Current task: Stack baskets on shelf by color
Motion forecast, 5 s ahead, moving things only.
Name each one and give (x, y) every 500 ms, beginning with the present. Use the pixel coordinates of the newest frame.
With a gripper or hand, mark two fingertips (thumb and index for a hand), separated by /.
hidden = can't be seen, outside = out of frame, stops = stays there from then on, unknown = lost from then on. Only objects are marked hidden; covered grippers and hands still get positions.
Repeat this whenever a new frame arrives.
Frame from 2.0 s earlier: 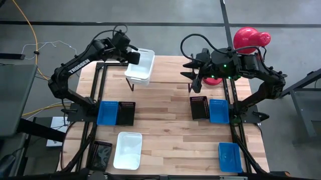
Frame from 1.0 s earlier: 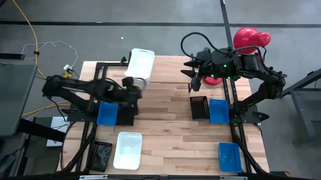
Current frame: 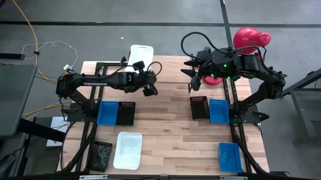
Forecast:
white basket: (128, 150) (128, 150) (128, 150) (128, 150) (128, 150) (128, 150) (127, 151) (129, 141) (132, 85) (134, 56) (136, 55)
robot's left gripper: (151, 74)/(151, 74) (154, 75)/(154, 75) (127, 98)/(127, 99) (125, 122)/(124, 130) (127, 130)/(125, 139) (127, 131)/(125, 140) (126, 135)/(126, 135) (127, 127)/(127, 127) (126, 63)/(126, 63) (124, 32)/(124, 32) (132, 37)/(132, 37)
robot's right gripper: (181, 70)/(184, 64) (181, 70)/(184, 64) (182, 74)/(184, 68) (182, 75)/(184, 68) (183, 75)/(185, 69) (183, 75)/(185, 69) (183, 75)/(185, 69) (182, 75)/(185, 69) (182, 75)/(184, 69) (180, 76)/(182, 70) (180, 76)/(182, 71)

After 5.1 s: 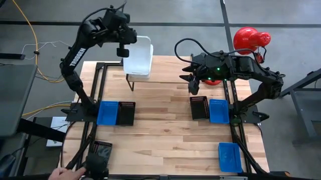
white basket: (137, 56) (140, 60) (141, 61) (141, 61) (141, 61) (141, 61) (141, 61) (141, 61) (139, 60) (138, 60) (136, 59)
hand on the left: (80, 179)/(86, 168) (88, 177)/(95, 163) (89, 177)/(96, 161) outside outside outside outside outside outside outside outside
robot's left gripper: (134, 37)/(134, 37) (138, 39)/(138, 39) (140, 39)/(139, 43) (134, 31)/(137, 38) (122, 42)/(127, 45) (125, 56)/(129, 57) (124, 53)/(129, 54) (128, 57)/(133, 58) (129, 55)/(130, 55) (129, 47)/(129, 47) (124, 53)/(124, 53)
robot's right gripper: (180, 76)/(182, 71) (180, 77)/(183, 71) (180, 77)/(183, 71) (174, 74)/(177, 69) stops

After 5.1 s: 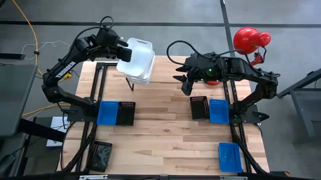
robot's left gripper: (124, 52)/(124, 52) (127, 53)/(127, 53) (126, 49)/(127, 49) (125, 46)/(130, 47) (131, 59)/(132, 60) (143, 99)/(143, 99) (142, 89)/(142, 89) (141, 82)/(141, 82) (144, 77)/(144, 77) (143, 87)/(143, 87) (131, 86)/(131, 86)
robot's right gripper: (173, 77)/(176, 71) (173, 77)/(176, 71) (173, 77)/(176, 71) (173, 77)/(176, 71) (173, 77)/(176, 71) (175, 78)/(177, 72) (174, 77)/(177, 72) (175, 76)/(178, 70) (175, 76)/(178, 70) (185, 88)/(188, 83) (199, 107)/(202, 103)

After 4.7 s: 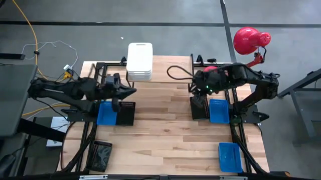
blue basket: (219, 111) (219, 111) (219, 111) (219, 111) (219, 111) (223, 121) (199, 99) (175, 77) (165, 68) (162, 70) (162, 70)
robot's left gripper: (136, 90)/(136, 90) (132, 86)/(132, 86) (132, 86)/(132, 86) (132, 86)/(132, 86) (132, 86)/(132, 86) (132, 86)/(132, 86) (132, 86)/(132, 86) (131, 84)/(131, 84) stops
robot's right gripper: (192, 93)/(195, 88) (208, 119)/(211, 116) (216, 126)/(218, 122) (216, 124)/(218, 120) (218, 123)/(218, 123) (221, 129)/(221, 129) (176, 105)/(176, 105) (167, 84)/(167, 84) (164, 81)/(164, 81) (162, 82)/(162, 79) (166, 84)/(166, 77)

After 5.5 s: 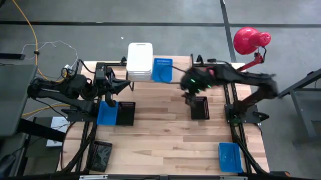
blue basket: (230, 157) (230, 157) (230, 157) (230, 157) (230, 157) (210, 149) (178, 105) (161, 62) (165, 66) stops
robot's right gripper: (181, 96)/(182, 90) (200, 124)/(201, 118) (221, 143)/(222, 137) (226, 148)/(226, 142) (225, 147)/(225, 142) (217, 145)/(217, 145) (182, 92)/(182, 92) (167, 51)/(167, 51) (167, 53)/(167, 53) (168, 55)/(168, 55) (166, 56)/(167, 51)

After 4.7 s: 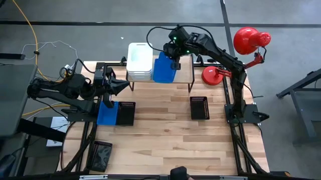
robot's left gripper: (130, 83)/(130, 83) (130, 82)/(130, 82) (130, 82)/(130, 82) (129, 82)/(129, 82) (125, 79)/(125, 79) (124, 77)/(124, 77) stops
robot's right gripper: (166, 56)/(166, 54) (167, 56)/(167, 50) (165, 51)/(165, 51) (157, 52)/(157, 51) (158, 57)/(158, 57) (168, 72)/(168, 72) (171, 56)/(171, 56) (162, 50)/(162, 50) (165, 51)/(165, 51) (183, 72)/(183, 72) (174, 70)/(174, 70)

